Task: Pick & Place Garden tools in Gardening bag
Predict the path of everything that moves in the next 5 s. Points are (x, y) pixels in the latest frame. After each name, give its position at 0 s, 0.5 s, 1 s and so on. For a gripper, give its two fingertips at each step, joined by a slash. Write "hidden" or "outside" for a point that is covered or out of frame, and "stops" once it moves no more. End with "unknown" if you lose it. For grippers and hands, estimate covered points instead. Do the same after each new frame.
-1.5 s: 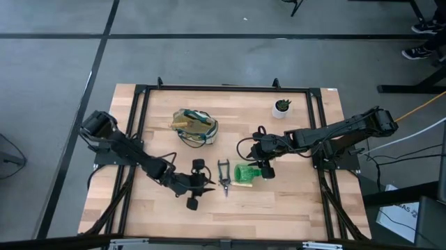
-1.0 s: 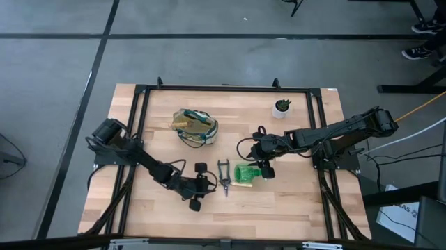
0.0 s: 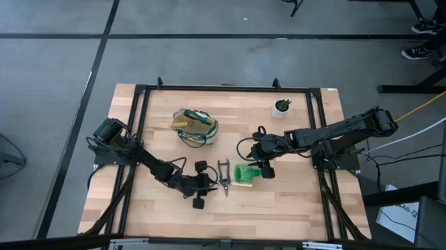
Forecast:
small wooden-handled garden fork: (236, 183) (236, 183) (236, 183) (236, 183) (237, 187) (236, 191) (235, 188) (223, 183) (218, 172) (210, 157) (206, 146)
green pruning shears: (224, 176) (224, 177) (224, 177) (224, 177) (225, 180) (224, 183) (223, 181) (224, 186) stops
robot's left gripper: (218, 185)/(218, 189) (219, 185)/(219, 189) (221, 186)/(220, 191) (221, 186)/(221, 189) (222, 190)/(222, 190) (222, 204)/(222, 204) (221, 203)/(221, 203) (219, 203)/(219, 203) (217, 191)/(217, 191) (210, 177)/(210, 177) (207, 164)/(207, 164)

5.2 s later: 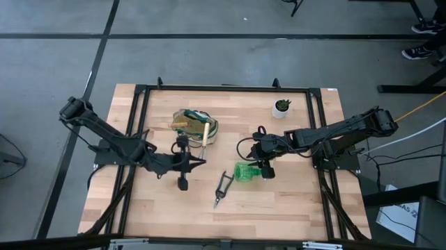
small wooden-handled garden fork: (204, 142) (200, 134) (195, 127) (194, 125) (197, 137) (196, 133) (202, 142) (214, 149) stops
robot's left gripper: (206, 161)/(206, 162) (205, 161)/(205, 161) (197, 151)/(197, 151) (195, 145)/(195, 145) (193, 155)/(193, 155) (194, 150)/(194, 150) (197, 143)/(197, 146) (196, 154)/(195, 158) (197, 167)/(196, 172) (204, 161)/(203, 164) (204, 158)/(204, 162)

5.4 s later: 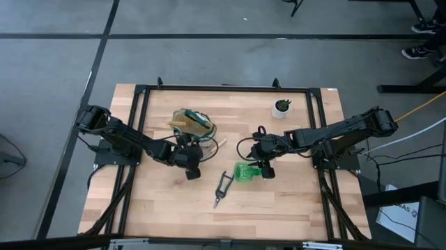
small wooden-handled garden fork: (214, 149) (214, 149) (214, 149) (214, 149) (214, 149) (214, 149) (215, 150) (215, 149) (217, 151) (217, 148) (206, 134)
robot's left gripper: (200, 154)/(201, 158) (204, 159)/(205, 163) (201, 172)/(201, 175) (200, 164)/(201, 167) (202, 161)/(205, 167) (203, 157)/(207, 164) (205, 157)/(208, 162) (207, 157)/(207, 157) (208, 159)/(208, 160) (207, 158)/(207, 158) (194, 141)/(194, 141)

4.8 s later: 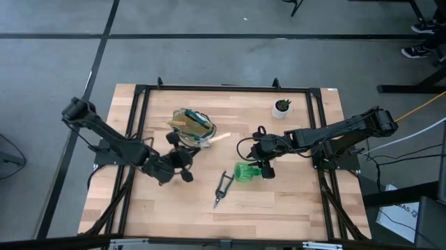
small wooden-handled garden fork: (213, 140) (194, 125) (191, 126) (188, 126) (184, 126) (181, 125) stops
robot's left gripper: (201, 148)/(201, 149) (184, 134)/(184, 134) (175, 133)/(175, 134) (175, 129)/(175, 130) (176, 129)/(176, 130) (178, 125)/(178, 127) (183, 132)/(184, 135) (187, 154)/(187, 157) (199, 185)/(198, 188) (215, 200)/(214, 204) (227, 187)/(227, 195)

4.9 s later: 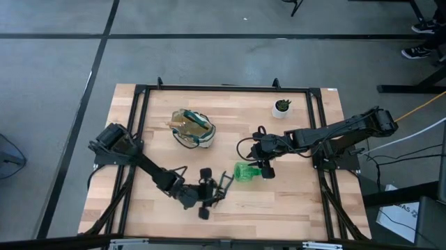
green pruning shears: (223, 189) (223, 189) (223, 189) (222, 189) (221, 188) (220, 189) (218, 190) (216, 190) (211, 183) (206, 175) (200, 158)
robot's left gripper: (225, 191)/(225, 198) (224, 180)/(225, 189) (222, 173)/(224, 181) (220, 175)/(222, 183) (219, 178)/(221, 186) (218, 183)/(220, 191) (219, 187)/(219, 188) (219, 187)/(219, 188) (216, 181)/(216, 182) (208, 172)/(209, 173) (202, 155)/(202, 157)

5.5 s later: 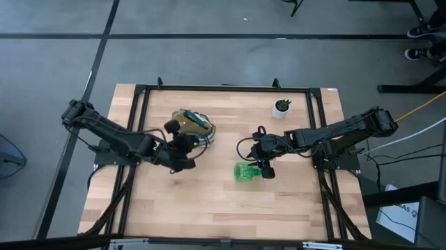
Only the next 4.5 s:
green pruning shears: (194, 140) (193, 136) (192, 132) stops
robot's left gripper: (196, 136)/(197, 138) (194, 122)/(194, 123) (189, 120)/(189, 122) (188, 127)/(188, 128) (193, 130)/(193, 132) (197, 132)/(197, 135) (197, 130)/(196, 136) (196, 139)/(197, 145) (205, 170)/(204, 176) (207, 179)/(205, 185)

